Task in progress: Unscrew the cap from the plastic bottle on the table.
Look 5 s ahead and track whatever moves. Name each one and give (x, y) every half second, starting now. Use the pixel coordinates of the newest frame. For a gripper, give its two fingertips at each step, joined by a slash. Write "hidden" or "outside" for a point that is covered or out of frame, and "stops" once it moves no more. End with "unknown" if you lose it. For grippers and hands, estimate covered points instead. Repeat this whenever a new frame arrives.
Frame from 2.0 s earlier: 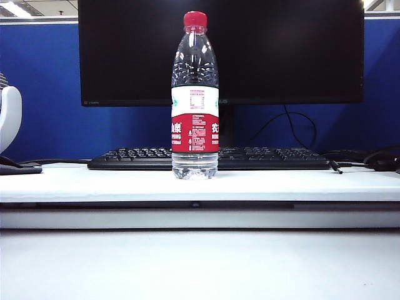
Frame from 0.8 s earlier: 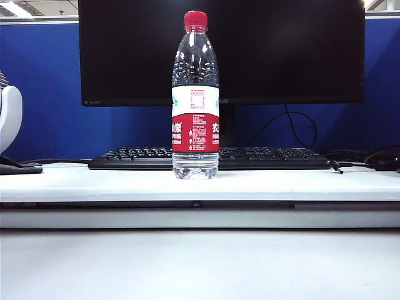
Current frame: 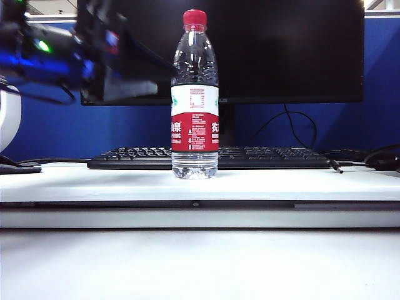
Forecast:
red bottle cap: (195, 19) (195, 19) (195, 19) (196, 18) (196, 17) (196, 16) (196, 16) (199, 16) (205, 16) (198, 14) (192, 13)
robot's left gripper: (158, 86)/(179, 71) (181, 108)/(208, 99) (197, 111)/(224, 102) (198, 109)/(223, 101) (202, 108)/(218, 103) stops
robot's right gripper: outside outside outside/(252, 16) (190, 0)/(224, 21) outside/(228, 15) (174, 1)/(209, 22) (170, 8)/(193, 22) (177, 16)/(194, 24) (184, 17)/(196, 26) (179, 4)/(193, 22) outside/(224, 1)

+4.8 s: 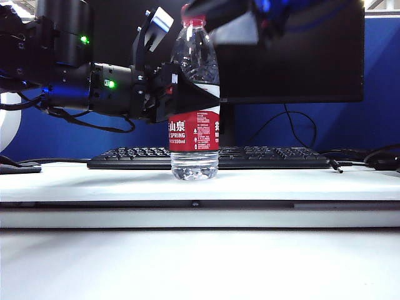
robot's right gripper: (180, 5)/(205, 34) outside outside/(211, 3) (173, 4)/(207, 14) (180, 4)/(201, 11) (183, 9)/(198, 18) (187, 2)/(197, 14) (191, 24)/(212, 42) outside outside/(212, 0) outside/(208, 10)

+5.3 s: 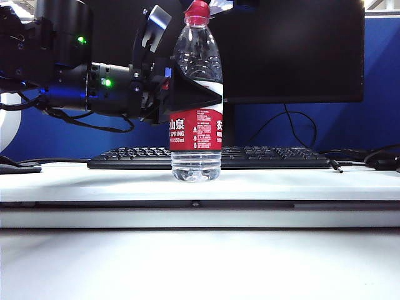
robot's right gripper: (182, 2)/(206, 8) (176, 4)/(195, 9) (195, 14)/(209, 20) (186, 10)/(198, 17) (190, 11)/(200, 17) (201, 68)/(218, 78) outside/(246, 15) outside outside outside/(214, 7) outside/(208, 5)

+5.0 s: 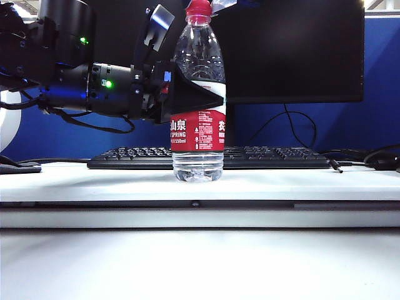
robot's right gripper: outside/(207, 5) outside/(205, 6) (179, 3)/(198, 10) (184, 1)/(198, 12) outside/(200, 8) outside/(204, 10) outside/(205, 10) outside/(208, 20) outside/(224, 32) outside outside

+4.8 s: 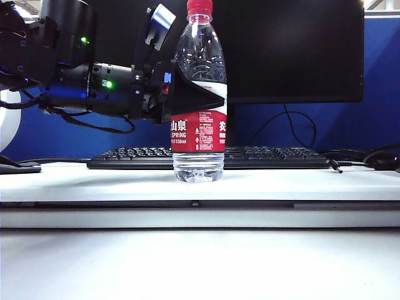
red bottle cap: (199, 7) (199, 7) (199, 7) (197, 7) (195, 8) (192, 8) (190, 9) (193, 7) (198, 5) stops
robot's right gripper: outside outside outside/(209, 1) outside/(205, 0) outside/(199, 1) outside/(188, 5) outside/(196, 11) outside/(203, 7) outside/(198, 9) (222, 7)/(223, 23) outside/(230, 38)

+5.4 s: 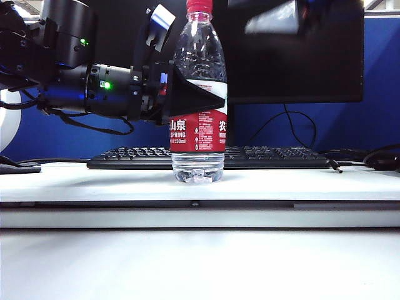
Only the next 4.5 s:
red bottle cap: (199, 5) (199, 5) (199, 5) (199, 5) (198, 5) (196, 5) (190, 6) (189, 7) (193, 9) (198, 5)
robot's right gripper: outside/(249, 21) outside outside outside outside/(205, 2) outside/(200, 4) outside/(188, 4) (183, 4)/(201, 11) (177, 3)/(192, 13) outside/(198, 10)

